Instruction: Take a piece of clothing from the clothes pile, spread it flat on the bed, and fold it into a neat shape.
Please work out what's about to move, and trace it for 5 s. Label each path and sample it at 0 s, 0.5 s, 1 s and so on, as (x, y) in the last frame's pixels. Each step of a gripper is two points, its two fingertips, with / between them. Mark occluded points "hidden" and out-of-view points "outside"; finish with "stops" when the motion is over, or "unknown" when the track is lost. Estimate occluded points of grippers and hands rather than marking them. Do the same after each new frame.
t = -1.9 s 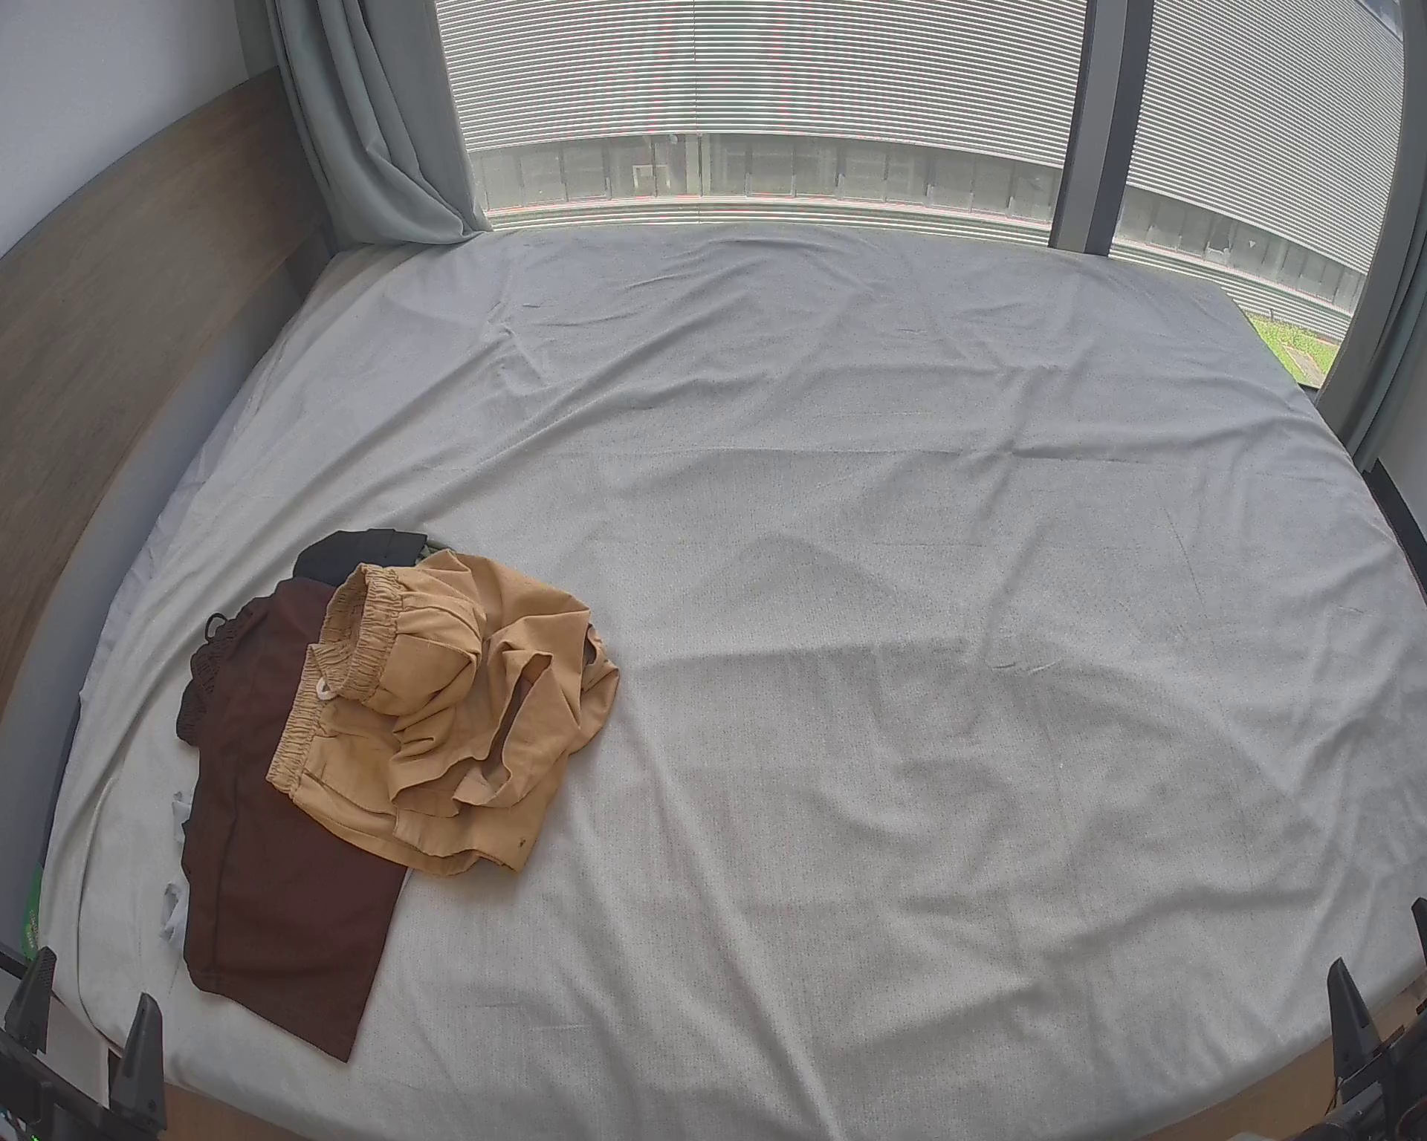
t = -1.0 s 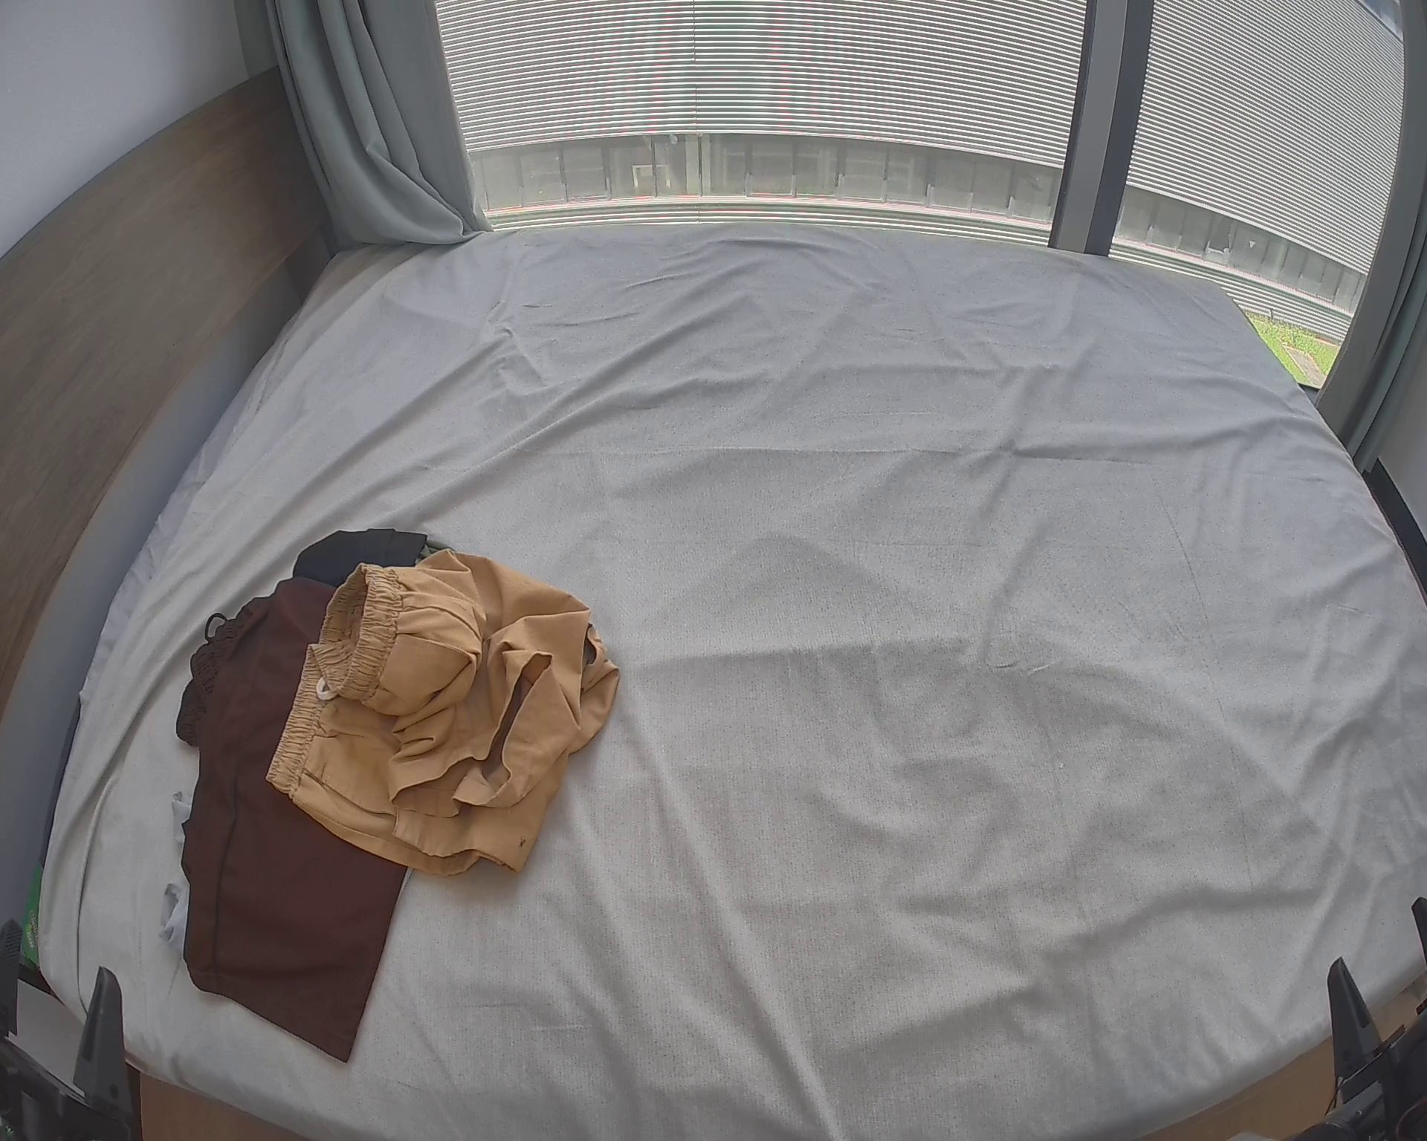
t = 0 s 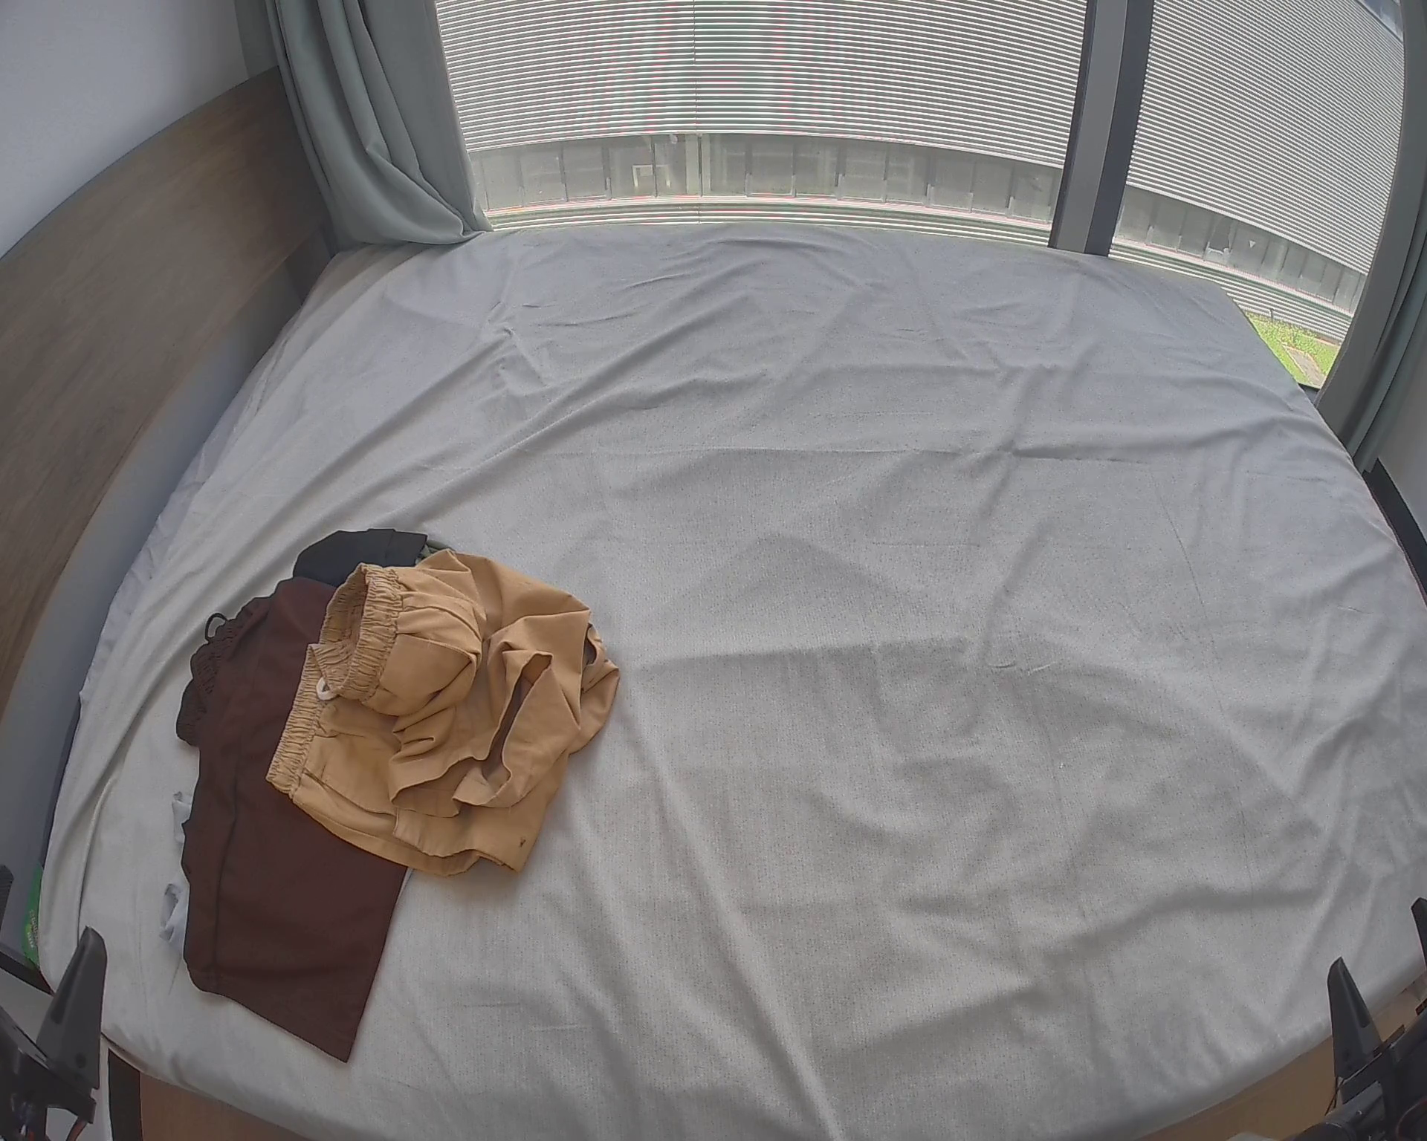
robot's left gripper: (11, 870)/(94, 932) (34, 819)/(117, 878) (91, 758)/(163, 789) (162, 712)/(239, 733) (198, 667)/(272, 672) (244, 668)/(305, 668) (277, 652)/(339, 644) (313, 640)/(375, 629) (341, 623)/(402, 613) (369, 619)/(429, 610) (398, 632)/(459, 624)

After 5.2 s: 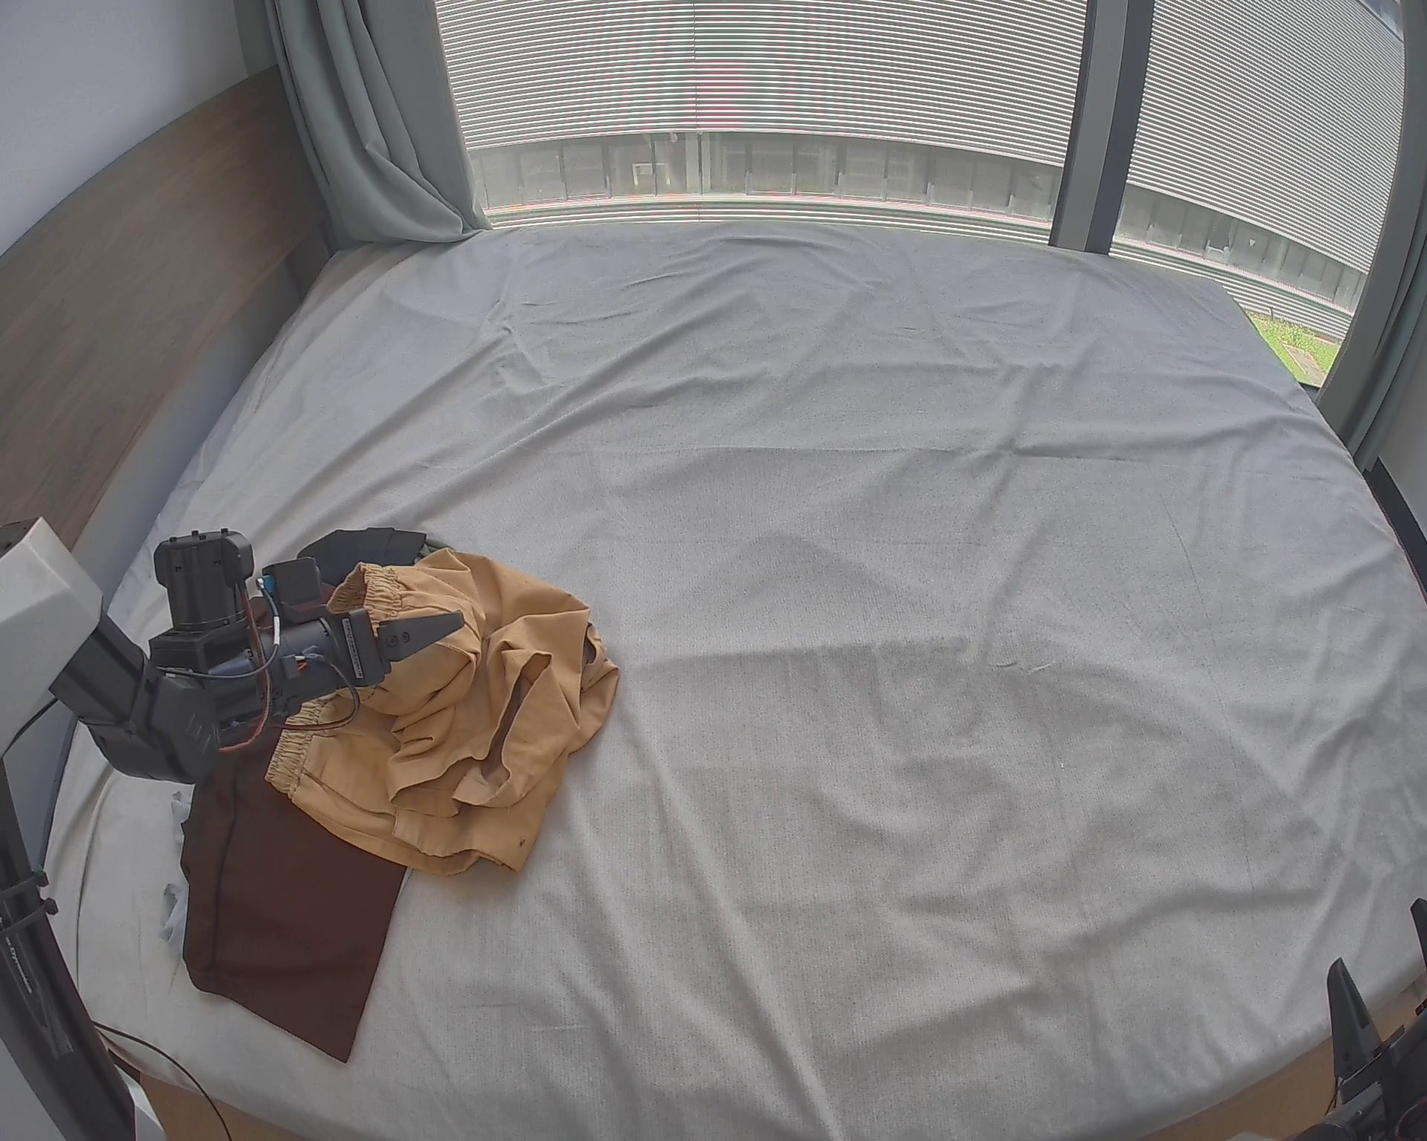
tan drawstring shorts: (446, 711) (446, 711) (447, 708) (448, 705) (448, 704) (449, 704) (456, 702) (473, 703) (491, 704) (504, 694) (517, 686)
robot's left gripper: (399, 631)/(460, 623) (430, 641)/(434, 641) (412, 633)/(415, 632) (394, 626)/(396, 624) (386, 622)/(389, 620) (382, 623)/(385, 621) (389, 607)/(392, 605) (403, 568)/(406, 565) (444, 535)/(448, 531) (466, 501)/(469, 495) (484, 469)/(487, 462)

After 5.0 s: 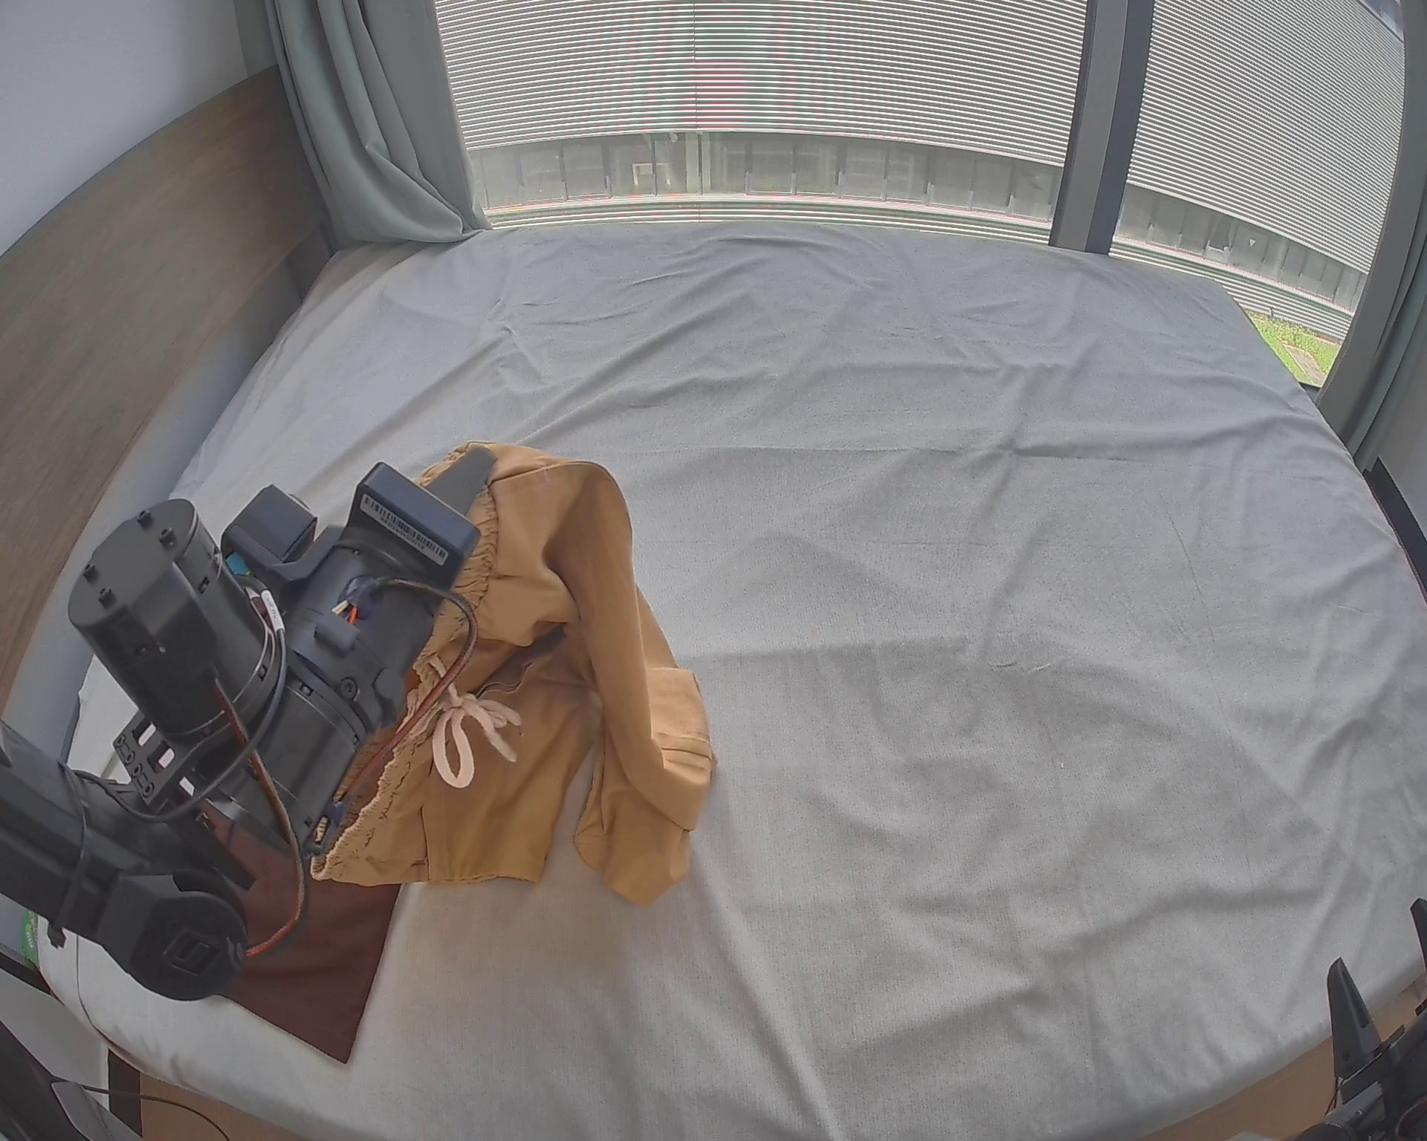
tan drawstring shorts: (517, 686) (562, 682) (611, 693) (680, 715) (770, 731) (860, 747) (934, 722) (995, 670) (883, 706) (821, 741) (793, 753)
robot's left gripper: (484, 469)/(487, 462) (545, 451)/(549, 444) (630, 459)/(635, 452) (740, 483)/(746, 477) (900, 535)/(907, 529) (1069, 539)/(1076, 535) (1242, 396)/(1249, 388) (1160, 152)/(1165, 140) (968, 435)/(973, 427) (817, 567)/(822, 562) (722, 616)/(728, 612)

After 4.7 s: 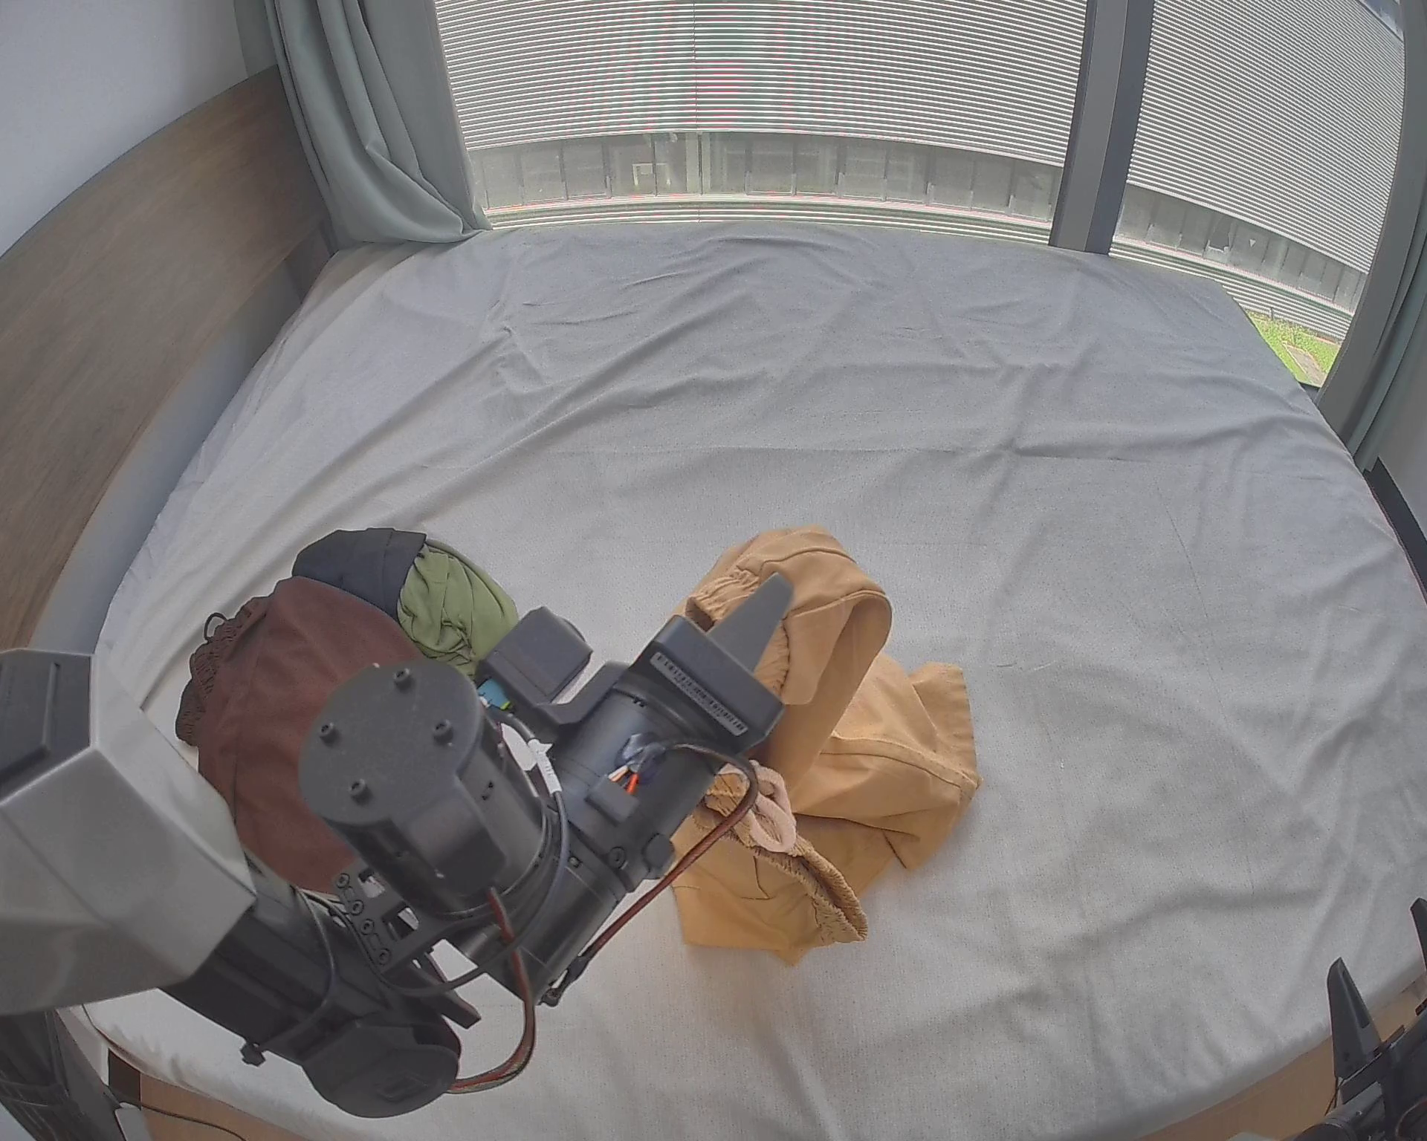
tan drawstring shorts: (805, 753) (785, 753) (766, 754) (750, 756) (740, 759) (731, 763) stops
robot's left gripper: (773, 595)/(778, 590) (691, 608)/(696, 606) (639, 600)/(645, 598) (586, 598)/(592, 599) (552, 624)/(557, 626) (520, 673)/(525, 676) (522, 678)/(527, 682) stops
robot's right gripper: (1338, 961)/(1416, 903) (1338, 961)/(1416, 903) (1338, 961)/(1416, 903) (1338, 961)/(1416, 903) (1338, 961)/(1416, 903) (1338, 961)/(1416, 903) (1336, 963)/(1415, 903) (1395, 914)/outside (1399, 850)/outside (1299, 929)/(1322, 872) (1247, 888)/(1263, 829)

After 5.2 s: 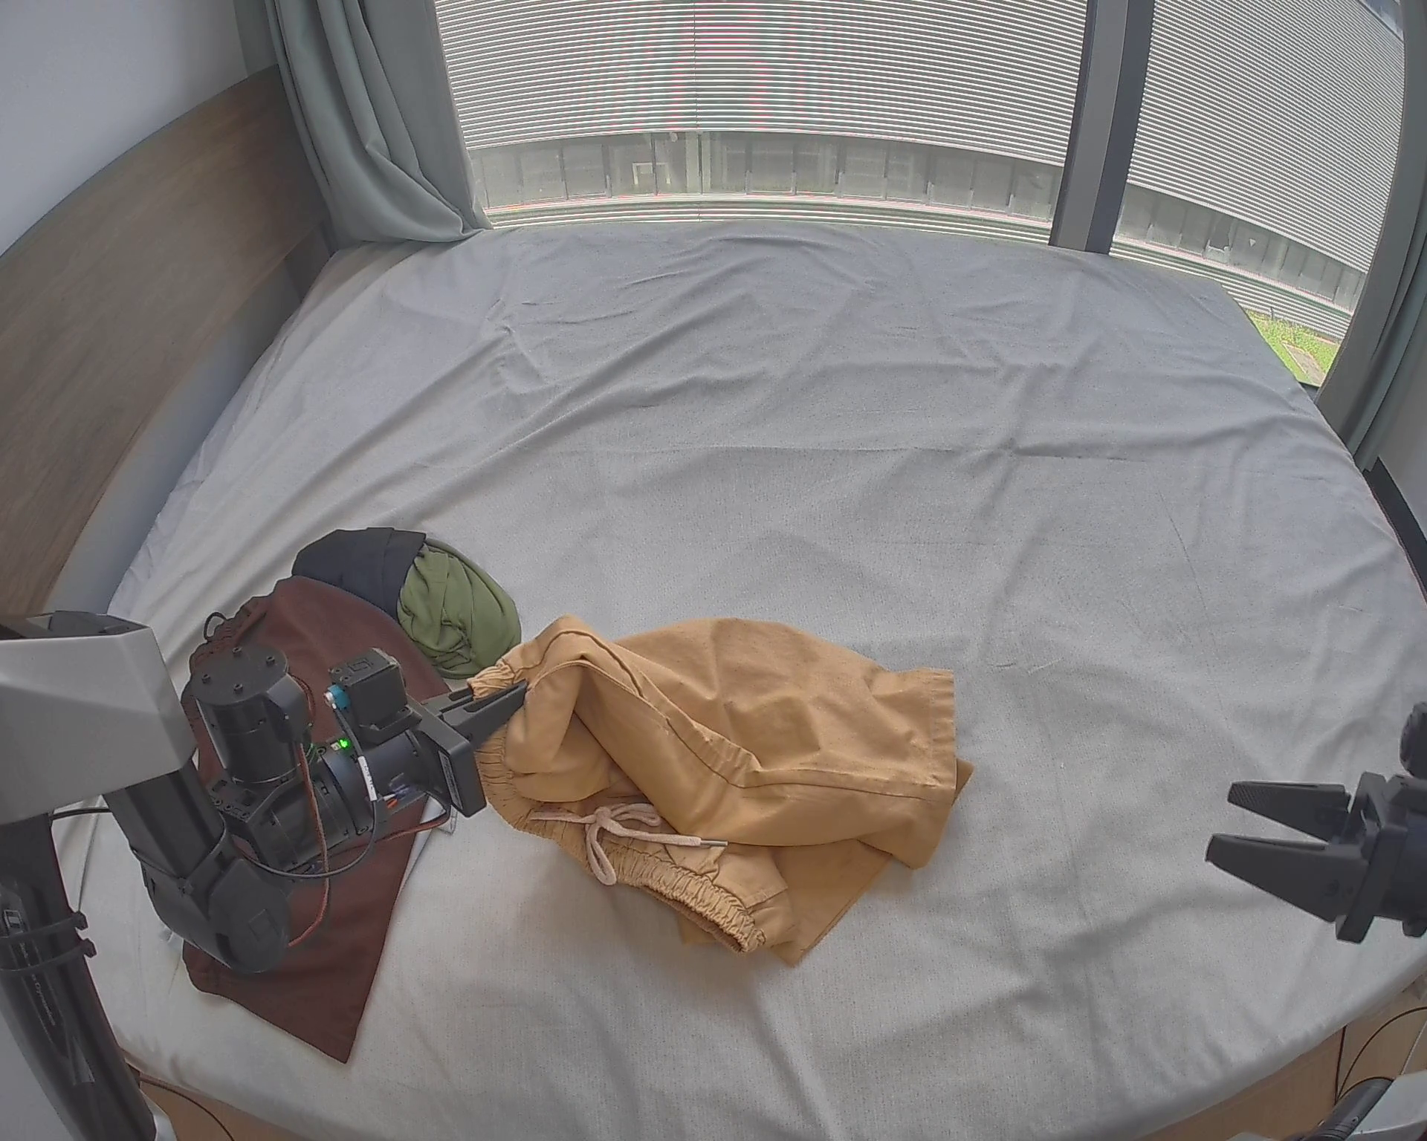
robot's right gripper: (1215, 843)/(1235, 788) (1120, 755)/(1146, 737) (1059, 752)/(1097, 747) (1014, 737)/(1055, 749) (977, 736)/(1017, 758) (944, 767)/(987, 791) (924, 768)/(967, 792) (896, 773)/(941, 795) (873, 777)/(919, 795) (850, 772)/(896, 789) (869, 776)/(876, 779)

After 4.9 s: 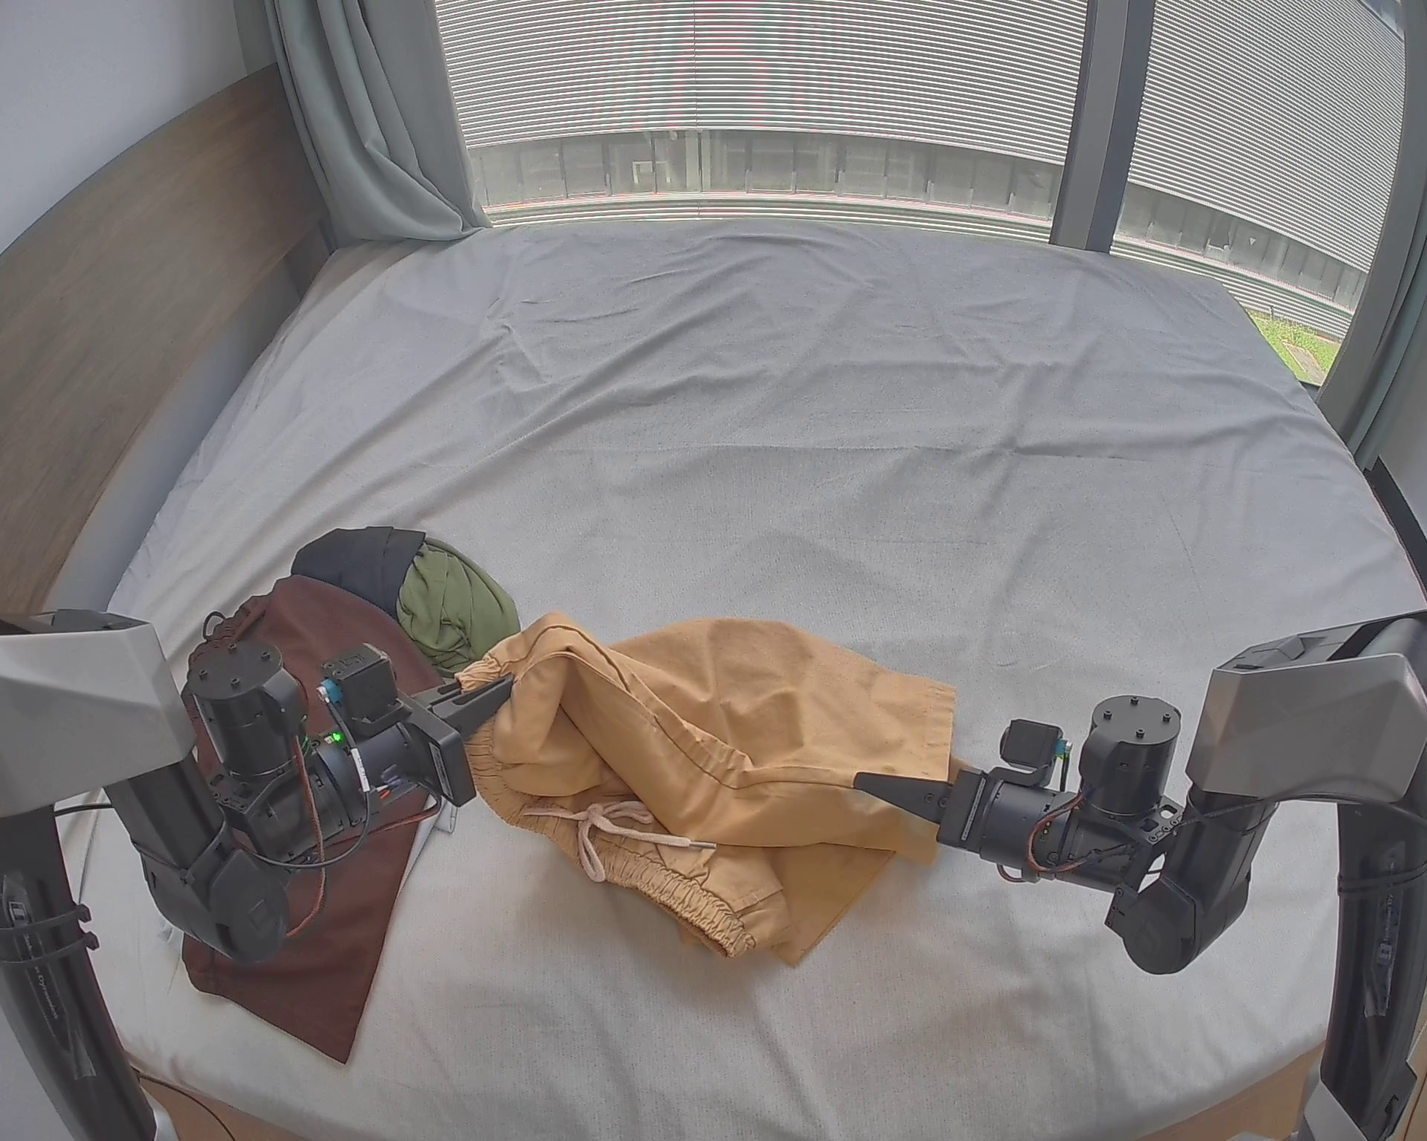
tan drawstring shorts: (722, 767) (716, 754) (710, 741) (705, 733) (702, 733) (706, 724) (716, 709) (723, 698) (731, 689) stops
robot's left gripper: (508, 682)/(513, 684) (508, 675)/(513, 677) (501, 598)/(506, 601) (485, 554)/(490, 556) (481, 550)/(486, 552) (478, 545)/(483, 547) (470, 528)/(475, 530) (463, 529)/(468, 531) (455, 529)/(460, 531) (451, 530)/(455, 532) (442, 530)/(447, 531)
robot's right gripper: (861, 775)/(881, 783) (882, 772)/(885, 773) (911, 742)/(913, 743) (946, 680)/(948, 681) (959, 660)/(960, 660) (986, 625)/(988, 626) (1027, 583)/(1028, 584) (1048, 550)/(1049, 552) (1069, 527)/(1070, 529) (1088, 510)/(1088, 512) (1085, 514)/(1086, 516)

